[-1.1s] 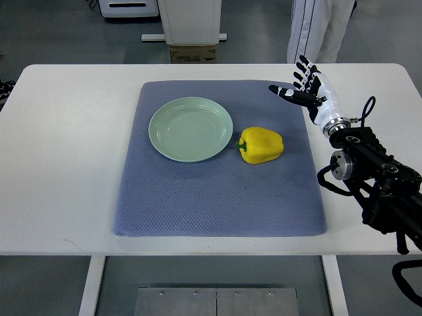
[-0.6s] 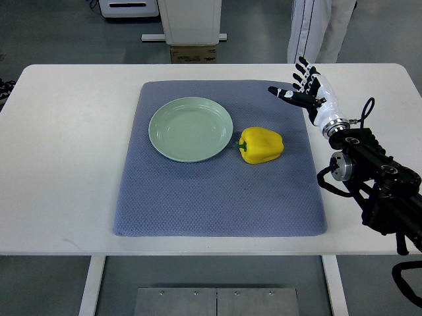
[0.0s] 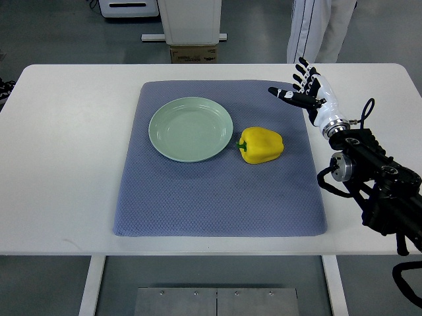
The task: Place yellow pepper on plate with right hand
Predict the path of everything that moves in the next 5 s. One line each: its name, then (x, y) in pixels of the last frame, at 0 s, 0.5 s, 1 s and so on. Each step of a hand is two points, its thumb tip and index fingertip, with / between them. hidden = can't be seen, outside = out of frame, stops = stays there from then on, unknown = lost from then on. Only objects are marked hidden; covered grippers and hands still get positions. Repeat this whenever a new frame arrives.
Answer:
yellow bell pepper: (260, 145) (260, 145) (260, 145) (260, 145) (260, 145) (260, 145) (260, 145) (260, 145) (260, 144) (257, 137) (232, 112)
black and white robot hand: (268, 90)/(300, 58) (271, 87)/(303, 55) (273, 86)/(304, 55) (276, 86)/(305, 51) (266, 91)/(280, 41) (251, 129)/(241, 73) (249, 162)/(223, 107) (252, 164)/(227, 112) (259, 166)/(237, 124) (252, 156)/(236, 123) (226, 131)/(212, 96)

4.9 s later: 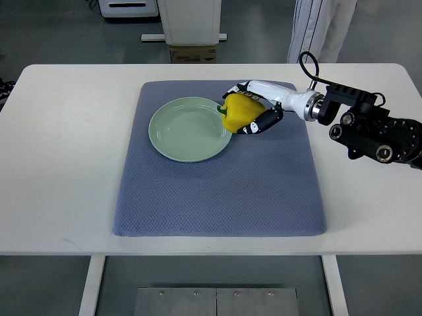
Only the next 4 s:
yellow bell pepper: (243, 113) (187, 109) (192, 103) (194, 117) (198, 127) stops
black and white robot hand: (237, 132)/(223, 97) (181, 130)/(166, 93) (187, 123)/(172, 86) (188, 137)/(173, 101) (194, 146)/(180, 106) (202, 143)/(187, 86) (217, 117)/(218, 63) (263, 92)/(284, 53) (282, 82)/(313, 54)

